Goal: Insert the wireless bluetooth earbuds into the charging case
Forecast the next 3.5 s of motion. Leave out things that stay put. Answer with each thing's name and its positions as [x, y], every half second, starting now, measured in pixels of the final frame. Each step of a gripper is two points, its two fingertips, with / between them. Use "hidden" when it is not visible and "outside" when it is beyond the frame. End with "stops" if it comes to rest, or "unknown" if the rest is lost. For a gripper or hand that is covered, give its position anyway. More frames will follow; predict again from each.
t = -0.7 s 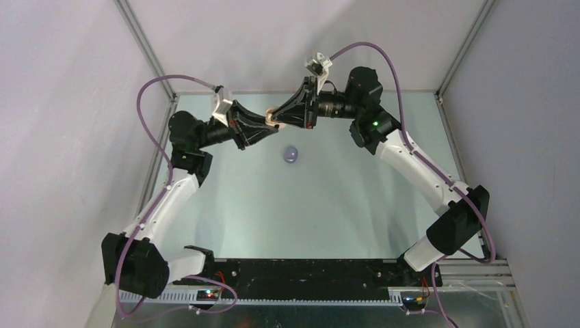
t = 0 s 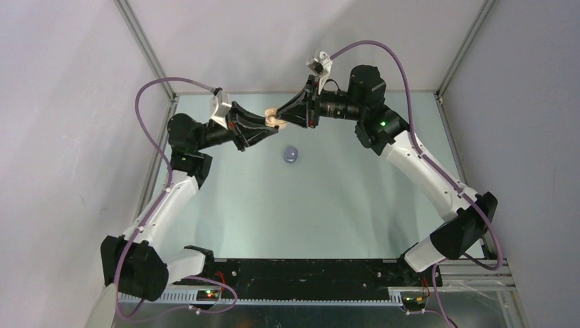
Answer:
beige earbud charging case: [275, 119] [277, 119] [278, 122] [280, 123] [283, 143] [286, 173] [286, 183] [285, 182]
robot's left gripper: [277, 125]/[278, 128] [277, 125]/[278, 128] [278, 129]/[279, 131] [280, 129]/[281, 131] [281, 139]/[282, 141] [287, 184]/[289, 184] [269, 180]/[286, 180] [206, 102]/[232, 101]
robot's right gripper: [276, 115]/[277, 111] [282, 117]/[284, 107] [290, 120]/[293, 104] [288, 134]/[286, 118] [313, 130]/[322, 111] [342, 137]/[361, 126] [345, 136]/[366, 127] [362, 90]/[389, 88]

